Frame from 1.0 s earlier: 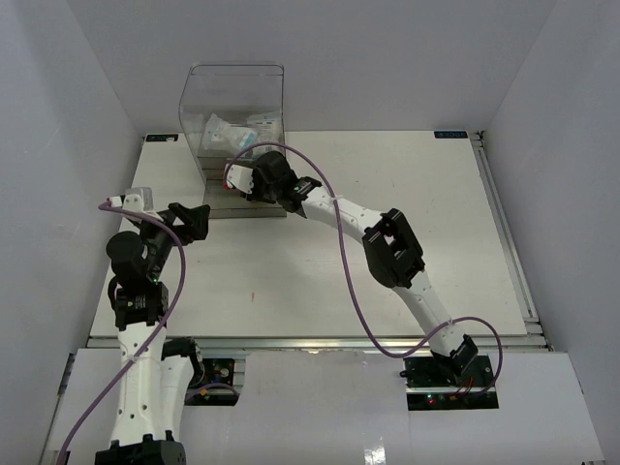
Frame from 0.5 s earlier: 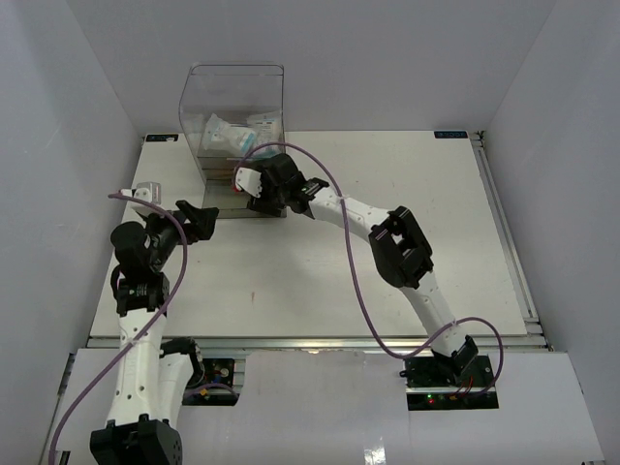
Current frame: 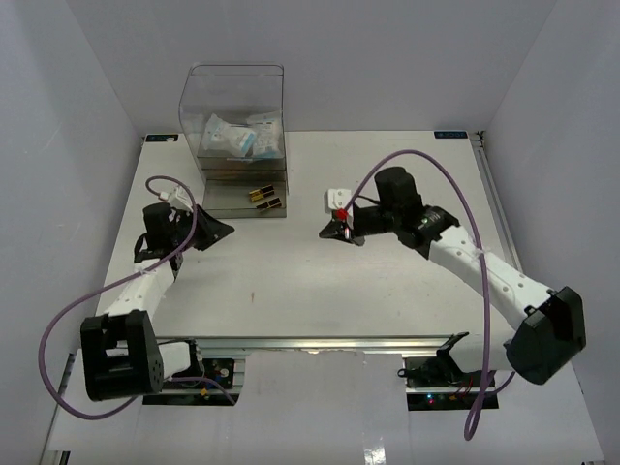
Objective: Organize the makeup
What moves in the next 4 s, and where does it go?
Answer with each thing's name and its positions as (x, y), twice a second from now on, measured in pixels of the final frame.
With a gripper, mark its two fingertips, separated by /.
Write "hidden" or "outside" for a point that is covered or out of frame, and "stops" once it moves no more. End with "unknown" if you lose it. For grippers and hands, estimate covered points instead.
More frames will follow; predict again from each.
clear organizer drawer: (245, 200) (245, 200) (246, 189) (247, 179) (246, 175) stops
black and gold lipstick: (269, 204) (269, 204) (269, 194) (270, 183) hidden hidden hidden hidden hidden
robot's left gripper: (230, 229)/(233, 227) (244, 239)/(245, 238) (244, 215)/(248, 205) (248, 200)/(251, 188) (250, 199)/(253, 188) (250, 194)/(252, 182) (249, 205)/(253, 189) (236, 176)/(253, 179) (224, 208)/(249, 227)
robot's right gripper: (318, 235)/(318, 234) (362, 233)/(363, 233) (365, 232)/(365, 231) (367, 231)/(367, 230) (368, 230)/(368, 230) (368, 230)/(369, 229) (373, 229)/(376, 224) (389, 228)/(409, 204) (406, 222)/(432, 207)

